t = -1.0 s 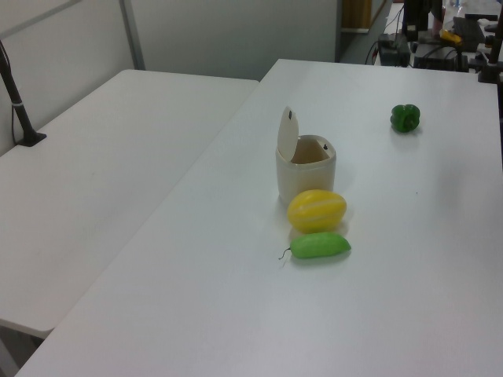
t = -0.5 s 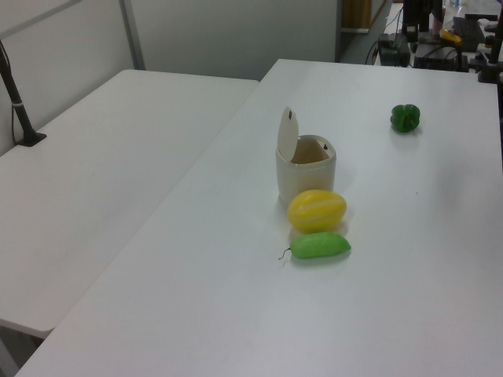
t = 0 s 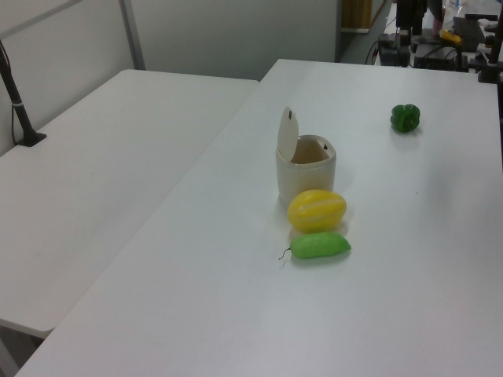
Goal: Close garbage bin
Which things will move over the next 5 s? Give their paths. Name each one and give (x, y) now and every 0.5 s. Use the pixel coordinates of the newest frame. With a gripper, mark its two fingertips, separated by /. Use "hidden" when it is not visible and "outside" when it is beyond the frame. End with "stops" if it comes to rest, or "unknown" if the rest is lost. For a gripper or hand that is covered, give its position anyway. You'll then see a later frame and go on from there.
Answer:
white garbage bin lid: (288, 135) (288, 135) (288, 135) (288, 135) (288, 135) (288, 135) (288, 135) (288, 135) (289, 136) (298, 139) (304, 147)
gripper: (418, 34)/(406, 45) (410, 47)/(407, 50) (381, 56)/(381, 56) (351, 67)/(351, 68) (328, 80)/(328, 80) (309, 97)/(309, 97) (297, 79)/(297, 79) (270, 95)/(270, 95) (276, 114)/(276, 114) (305, 117)/(305, 117) (318, 138)/(318, 138)

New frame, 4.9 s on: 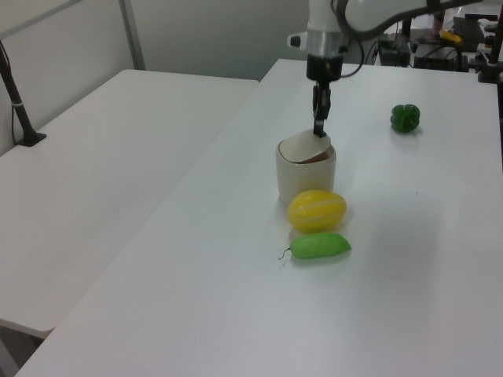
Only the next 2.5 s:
gripper: (317, 132)/(317, 132) (319, 147)/(319, 148) (318, 143)/(318, 143) (343, 96)/(343, 96) (388, 65)/(387, 66) (399, 50)/(385, 61)

